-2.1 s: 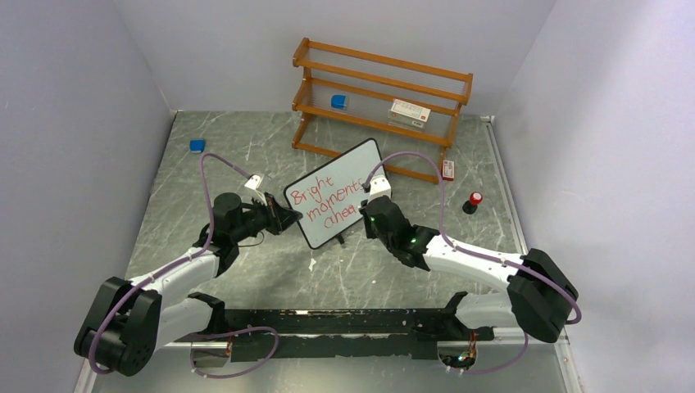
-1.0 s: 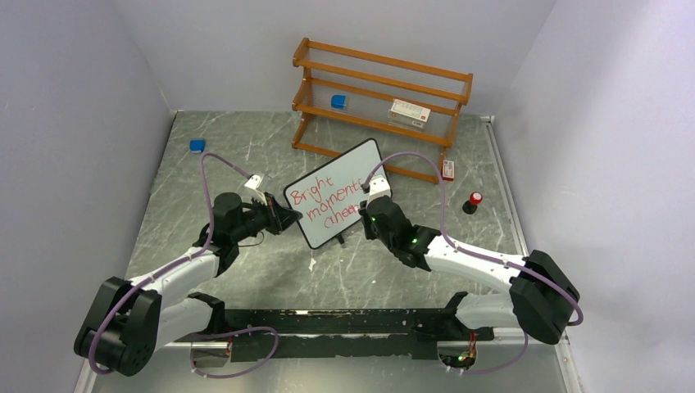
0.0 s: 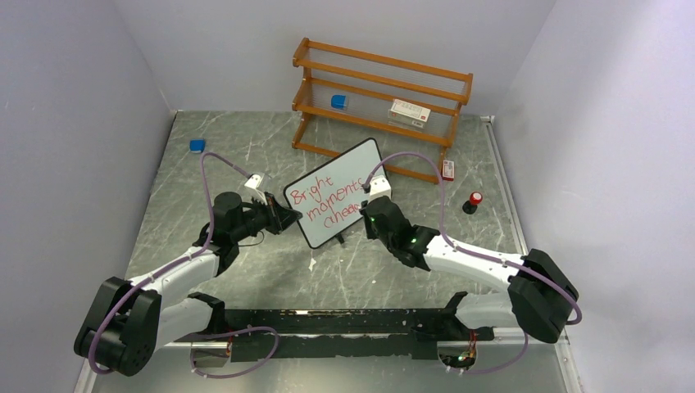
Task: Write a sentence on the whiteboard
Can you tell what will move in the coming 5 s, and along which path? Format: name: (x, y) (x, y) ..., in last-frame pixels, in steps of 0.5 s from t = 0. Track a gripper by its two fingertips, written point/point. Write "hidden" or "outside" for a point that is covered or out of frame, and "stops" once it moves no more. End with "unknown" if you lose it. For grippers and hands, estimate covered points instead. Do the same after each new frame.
white marker pen: (370, 216) (369, 211) (367, 209) (367, 209) (368, 211) (369, 214) (372, 214) (375, 211) (377, 210) (384, 209) (390, 208)
robot's left gripper: (299, 213)/(300, 213) (299, 213)/(300, 213) (299, 213)/(300, 213) (299, 213)/(300, 213) (299, 213)/(300, 213) (299, 213)/(300, 213) (299, 213)/(300, 213) (299, 213)/(300, 213) (298, 213)/(299, 213) (286, 209)/(298, 212) (250, 185)/(274, 187)
robot's right gripper: (366, 217)/(369, 216) (364, 210)/(366, 209) (362, 208)/(365, 207) (362, 210)/(365, 209) (365, 215)/(368, 214) (366, 217)/(369, 216) (371, 216)/(373, 215) (371, 213)/(373, 212) (373, 208)/(375, 208) (381, 205)/(384, 205) (388, 206)/(391, 205)

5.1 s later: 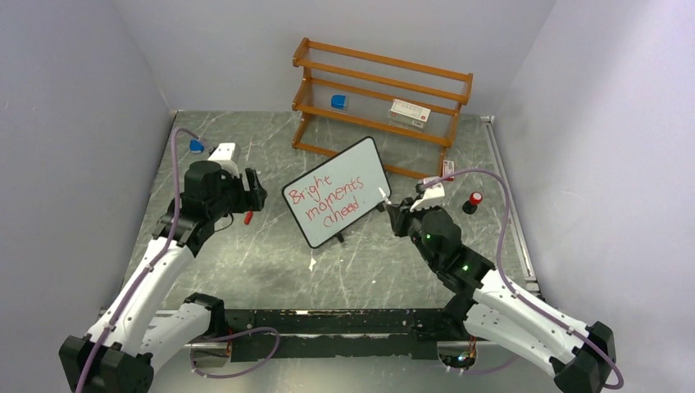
white marker pen: (392, 207) (394, 207) (395, 207) (394, 208) (392, 208) (375, 212) (339, 227) (315, 229) (301, 223) (297, 219) (296, 217)
red marker cap: (249, 217) (249, 217) (249, 217) (249, 217) (250, 218) (251, 204) (251, 190) (264, 190) (271, 192) stops
robot's left gripper: (239, 192)/(265, 192) (234, 197)/(255, 197) (246, 207)/(254, 207) (247, 213)/(253, 214) (249, 215)/(252, 216) (248, 193)/(251, 193) (244, 182)/(246, 181) (258, 183)/(259, 181) (265, 185)/(265, 184) stops
robot's right gripper: (389, 204)/(392, 204) (393, 203)/(396, 203) (393, 204)/(396, 204) (393, 205)/(395, 204) (392, 205)/(394, 205) (368, 213)/(371, 212) (336, 228)/(339, 226) (312, 229)/(314, 227) (298, 223)/(301, 221) stops

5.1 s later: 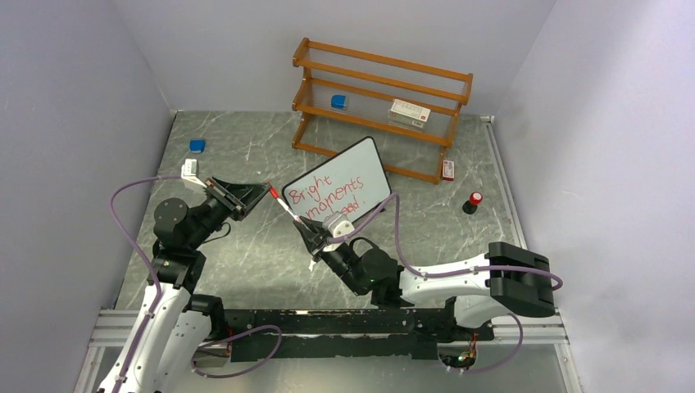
white marker pen: (295, 217) (294, 215) (289, 212) (290, 207) (295, 207) (295, 209) (294, 209) (295, 208) (306, 208) (342, 223) (377, 254)
red marker cap: (273, 192) (273, 192) (272, 190) (275, 186) (280, 187) (279, 189) (279, 189) (279, 189) (290, 190) (328, 205) (368, 238)
robot's left gripper: (267, 185)/(268, 184) (268, 185)/(268, 184) (267, 184)/(267, 183) (265, 183)/(266, 182) (263, 182)/(270, 177) (271, 182)/(275, 178) (279, 177)/(280, 176) (278, 174)/(279, 174) (278, 179)/(279, 178) (236, 183)/(255, 179) (209, 204)/(241, 202)
robot's right gripper: (295, 219)/(298, 217) (293, 217)/(296, 215) (285, 208)/(288, 206) (284, 207)/(287, 205) (295, 208)/(297, 206) (291, 209)/(294, 207) (291, 206)/(294, 204) (290, 203)/(293, 201) (295, 207)/(298, 205) (345, 223)/(348, 222) (376, 254)/(379, 254)

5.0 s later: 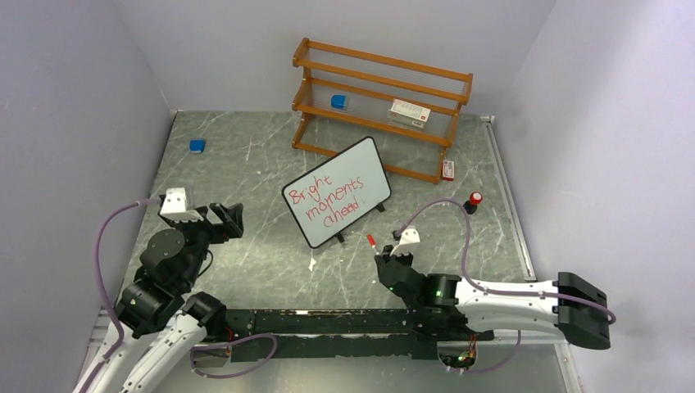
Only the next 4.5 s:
robot's left gripper: (208, 205)/(240, 203) (197, 207)/(231, 203) (185, 206)/(220, 201) (143, 210)/(178, 203) (146, 211)/(181, 203) (156, 210)/(191, 202) (164, 207)/(198, 199) (175, 205)/(209, 197) stops
robot's right gripper: (377, 255)/(380, 255) (375, 264)/(391, 264) (379, 232)/(412, 235) (428, 207)/(463, 218) (439, 206)/(474, 215) (438, 206)/(473, 215) (439, 206)/(473, 215) (439, 206)/(473, 215) (440, 207)/(473, 214) (428, 208)/(463, 213)

